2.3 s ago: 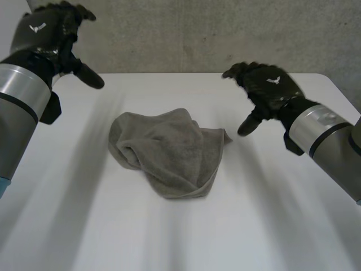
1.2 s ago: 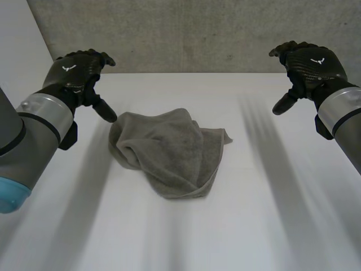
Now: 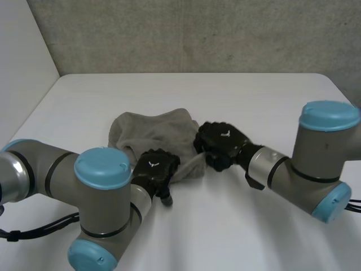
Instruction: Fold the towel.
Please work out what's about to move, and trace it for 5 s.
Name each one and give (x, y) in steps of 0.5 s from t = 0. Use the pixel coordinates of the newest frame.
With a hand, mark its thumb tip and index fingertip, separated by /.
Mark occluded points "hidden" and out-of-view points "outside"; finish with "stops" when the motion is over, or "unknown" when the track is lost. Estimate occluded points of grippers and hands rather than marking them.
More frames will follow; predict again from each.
gray towel: (161, 144) (156, 146) (151, 147) (147, 149) (159, 135) (171, 120) (179, 119) (175, 150) (177, 147) (178, 143) (174, 145)
left robot hand: (169, 204)/(177, 164) (149, 185)/(158, 151) (130, 167)/(139, 137) (111, 148)/(120, 124) (108, 135)/(118, 110) (105, 121)/(116, 96) (105, 126)/(117, 103) (105, 169)/(117, 151) (87, 159)/(95, 138) (74, 151)/(81, 128) (65, 146)/(72, 125)
right robot hand: (209, 160)/(198, 150) (210, 156)/(200, 145) (212, 152)/(202, 140) (214, 148)/(205, 135) (228, 131)/(218, 117) (243, 114)/(231, 98) (253, 119)/(240, 102) (251, 172)/(238, 160) (260, 162)/(249, 149) (268, 156)/(259, 144) (265, 174)/(259, 162)

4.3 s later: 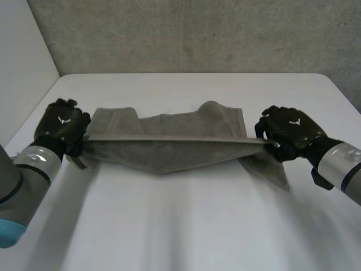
gray towel: (179, 142) (176, 144) (174, 131) (177, 108) (183, 107) (186, 125) (189, 142) (191, 157) (190, 158) stops
left robot hand: (78, 153)/(85, 130) (68, 148)/(76, 126) (53, 125)/(61, 101) (49, 91)/(58, 64) (74, 81)/(85, 58) (79, 99)/(88, 79) (84, 118)/(92, 99) (88, 135)/(96, 116) (93, 149)/(104, 123) (98, 163)/(112, 129) (101, 171)/(116, 132)
right robot hand: (269, 148)/(259, 137) (266, 167)/(259, 155) (282, 137)/(276, 125) (302, 71)/(294, 58) (286, 58)/(276, 43) (289, 82)/(279, 69) (292, 106)/(282, 96) (296, 130)/(285, 119) (300, 151)/(285, 131) (305, 173)/(285, 143) (306, 180)/(289, 155)

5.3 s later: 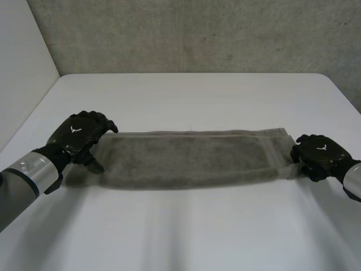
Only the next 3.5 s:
gray towel: (187, 159) (215, 161) (226, 165) (215, 168) (210, 169) (204, 169) (197, 171) (189, 173)
left robot hand: (102, 171)/(117, 132) (100, 171)/(115, 130) (103, 167)/(118, 126) (115, 161)/(131, 119) (133, 158)/(148, 114) (146, 160)/(160, 117) (153, 170)/(163, 129) (160, 181)/(167, 141)
right robot hand: (305, 171)/(295, 161) (286, 123)/(278, 112) (233, 124)/(222, 109) (190, 166)/(173, 149) (238, 163)/(224, 148) (259, 165)/(247, 147) (241, 176)/(229, 146) (223, 186)/(210, 145)

